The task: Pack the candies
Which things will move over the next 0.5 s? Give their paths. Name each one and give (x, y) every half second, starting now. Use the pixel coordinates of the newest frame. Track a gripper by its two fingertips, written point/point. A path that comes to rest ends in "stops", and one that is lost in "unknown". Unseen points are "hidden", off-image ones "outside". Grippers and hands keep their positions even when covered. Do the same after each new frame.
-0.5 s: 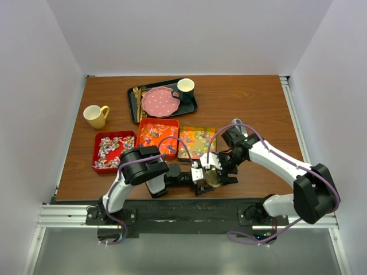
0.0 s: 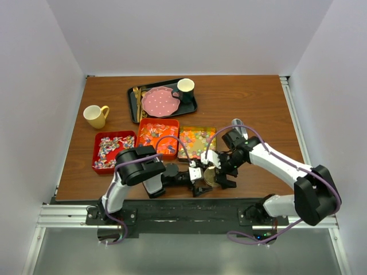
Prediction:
robot's left gripper: (208, 170)/(212, 188) (188, 158)/(193, 177)
robot's right gripper: (222, 188)/(220, 170) (232, 166)/(240, 149)

